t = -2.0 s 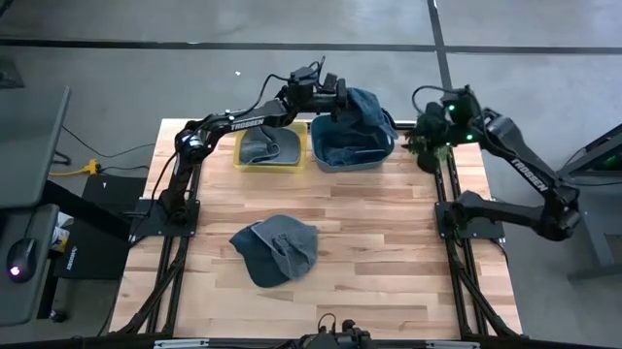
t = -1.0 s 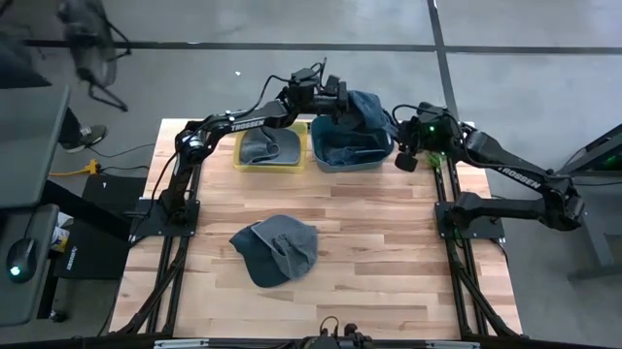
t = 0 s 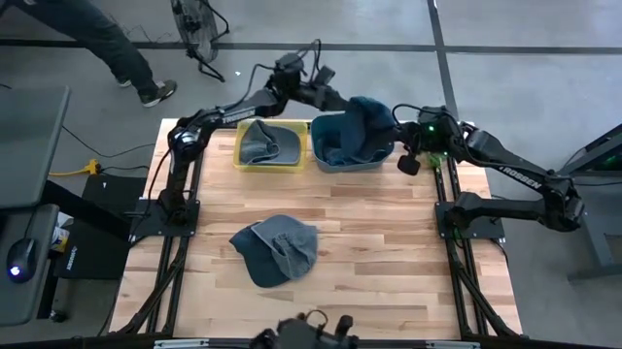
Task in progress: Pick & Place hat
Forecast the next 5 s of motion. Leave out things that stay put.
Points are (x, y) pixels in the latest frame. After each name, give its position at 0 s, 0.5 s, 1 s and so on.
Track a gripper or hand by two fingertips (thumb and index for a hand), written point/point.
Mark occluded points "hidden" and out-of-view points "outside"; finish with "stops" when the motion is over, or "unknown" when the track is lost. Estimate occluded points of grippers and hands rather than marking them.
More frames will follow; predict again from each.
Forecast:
dark blue cap: (367, 127) (359, 132) (355, 127) (354, 133) (354, 138) stops
black floor fan: (197, 27) (200, 31) (196, 31) (191, 33) (185, 35) (160, 44) (130, 53) (123, 58) (119, 62) stops
hand on the left: outside (166, 3)/(164, 9) (165, 5)/(162, 12) (159, 7)/(157, 14) (158, 5)/(156, 12) (132, 11)/(131, 19) (101, 18)/(101, 27) (88, 29)/(87, 38) (80, 37)/(80, 45) (77, 41)/(77, 49) outside
operator's right hand: outside outside outside (449, 332)/(455, 319) (428, 332)/(432, 319) (417, 330)/(420, 313) (408, 327)/(411, 306) (422, 334)/(428, 315) outside outside outside
robot's left gripper: (356, 106)/(355, 106) (334, 97)/(328, 98) (328, 121)/(319, 124) (328, 134)/(317, 137) (328, 135)/(317, 138) (328, 134)/(318, 137) (329, 134)/(318, 137) (329, 134)/(319, 137) (338, 163)/(332, 167) (330, 203)/(329, 211) (318, 219)/(326, 226)
robot's right gripper: (396, 139)/(396, 139) (393, 133)/(393, 133) (382, 120)/(382, 120) (383, 124)/(383, 123) (376, 130)/(376, 129) (378, 130)/(378, 128) (375, 134)/(375, 125) (383, 122)/(384, 108) (377, 130)/(380, 119) (409, 140)/(410, 127) (436, 157)/(434, 141)

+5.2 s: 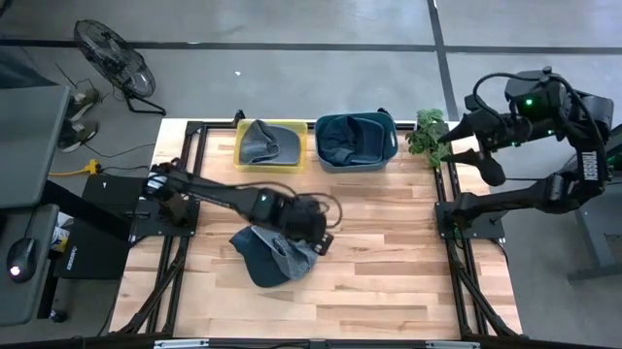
grey cap: (287, 244) (287, 244) (287, 244) (287, 244) (283, 240) (280, 236) (279, 235) (279, 235) stops
dark blue cap: (264, 254) (264, 254) (264, 254) (264, 254) (263, 249) (261, 246) (260, 245) (260, 245) (260, 245) (258, 243) (258, 240)
robot's left gripper: (309, 231)/(318, 237) (288, 256)/(299, 259) (282, 263)/(293, 266) (286, 270)/(297, 269) (283, 258)/(294, 257) (273, 254)/(284, 253) (268, 249)/(279, 247) (268, 248)/(280, 247) (267, 248)/(279, 246) (263, 246)/(274, 245) (268, 241)/(269, 241)

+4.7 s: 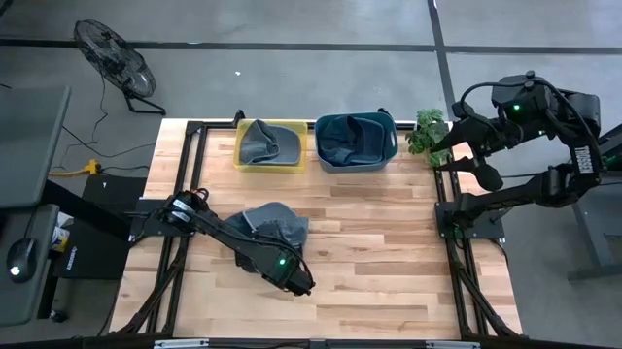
grey cap: (277, 232) (276, 230) (292, 234) (309, 239) (321, 243) (315, 246) (309, 249) (303, 250) stops
robot's left gripper: (262, 243)/(273, 242) (270, 241)/(270, 241) (291, 235)/(291, 235) (306, 233)/(306, 233) (315, 244)/(315, 244) (312, 242)/(312, 242) (296, 247)/(296, 247) (291, 250)/(291, 250) (289, 254)/(289, 254) stops
robot's right gripper: (434, 170)/(429, 154) (434, 170)/(429, 154) (433, 170)/(428, 154) (414, 182)/(405, 168) (371, 184)/(363, 172) (345, 194)/(336, 182) (324, 202)/(313, 188) (307, 205)/(295, 192) (311, 214)/(299, 201) (322, 212)/(310, 200) (320, 233)/(307, 222)

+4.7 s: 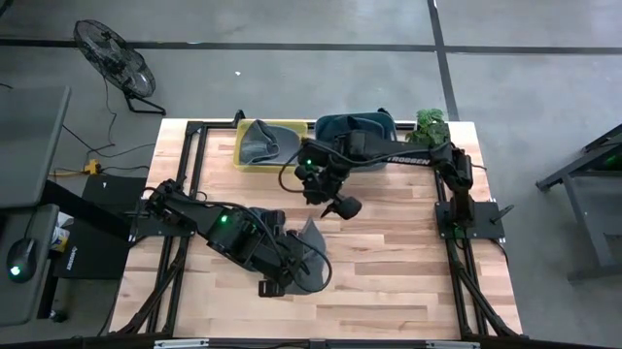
grey cap: (301, 255) (304, 254) (306, 252) (309, 251) (316, 233) (311, 218) (287, 166) (274, 125) (260, 112) (262, 122) (268, 136)
robot's left gripper: (288, 255)/(288, 255) (289, 255)/(289, 255) (287, 257)/(287, 258) (285, 262)/(285, 265) (286, 229)/(287, 240) (251, 207)/(253, 215) (244, 195)/(246, 201) (240, 171)/(245, 176) (247, 169)/(251, 173) (250, 177)/(254, 182) (252, 189)/(255, 194)
robot's right gripper: (322, 219)/(309, 207) (320, 237)/(308, 226) (317, 230)/(317, 230) (321, 225)/(321, 225) (334, 209)/(334, 209) (336, 199)/(336, 199) (314, 156)/(314, 156) (304, 116)/(304, 116) (287, 109)/(286, 109) (286, 121)/(286, 121) (293, 126)/(293, 126)

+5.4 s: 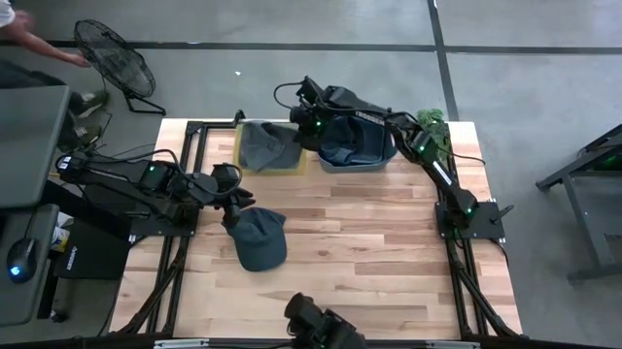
hand on the right: (25, 25)/(33, 23) (85, 23)/(99, 24) stops
robot's left gripper: (253, 195)/(255, 200) (253, 197)/(255, 202) (253, 197)/(255, 202) (250, 199)/(252, 204) (244, 206)/(247, 211) (226, 211)/(231, 212) (226, 218)/(231, 219) (226, 224)/(237, 226) (223, 224)/(235, 225) (229, 229)/(242, 229) (235, 228)/(237, 228)
robot's right gripper: (293, 140)/(293, 140) (292, 144)/(292, 140) (291, 135)/(292, 124) (297, 137)/(298, 124) (308, 169)/(307, 158) (323, 184)/(321, 171) (348, 194)/(348, 181) (363, 211)/(362, 198) (362, 219)/(361, 206) stops

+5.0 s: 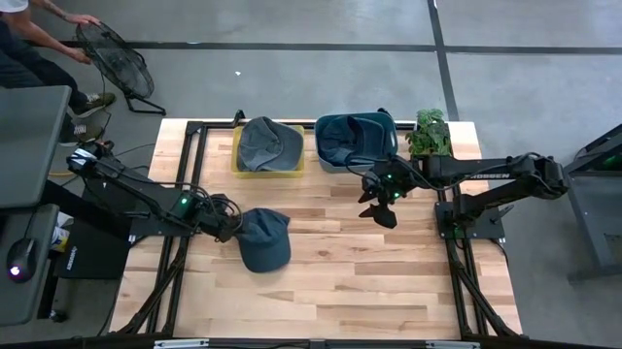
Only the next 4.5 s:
dark blue cap: (261, 239) (265, 238) (268, 219) (276, 205) (293, 195) (293, 179) (291, 173) (292, 172) (294, 173) (297, 174)
black floor fan: (118, 64) (118, 64) (118, 64) (118, 64) (118, 64) (116, 64) (107, 69) (95, 77) (88, 80) (81, 84)
hand on the left: (84, 51)/(90, 62) (84, 51)/(90, 62) (84, 51)/(90, 62) (83, 51)/(90, 62) (83, 50)/(89, 61) (83, 51)/(90, 61) (77, 57)/(84, 67) (62, 65)/(68, 75) (52, 70)/(58, 79) (42, 75)/(49, 83)
hand on the right: (86, 23)/(100, 25) (86, 23)/(100, 25) (86, 23)/(100, 25) (82, 25)/(101, 28) (77, 29)/(103, 32) (77, 29)/(101, 34) (67, 32)/(90, 37) (51, 40)/(75, 45) (41, 45)/(67, 48) (31, 50)/(58, 52)
robot's left gripper: (235, 228)/(237, 228) (242, 226)/(243, 226) (254, 210)/(254, 210) (268, 203)/(268, 203) (275, 189)/(275, 189) (273, 172)/(273, 172) (271, 167)/(271, 167) (271, 168)/(271, 168) (272, 169)/(272, 169) (279, 169)/(279, 169)
robot's right gripper: (359, 216)/(358, 203) (359, 216)/(358, 203) (360, 221)/(359, 208) (355, 221)/(353, 210) (353, 224)/(348, 213) (336, 202)/(334, 188) (324, 201)/(322, 187) (309, 201)/(308, 187) (309, 199)/(307, 185) (310, 199)/(308, 191)

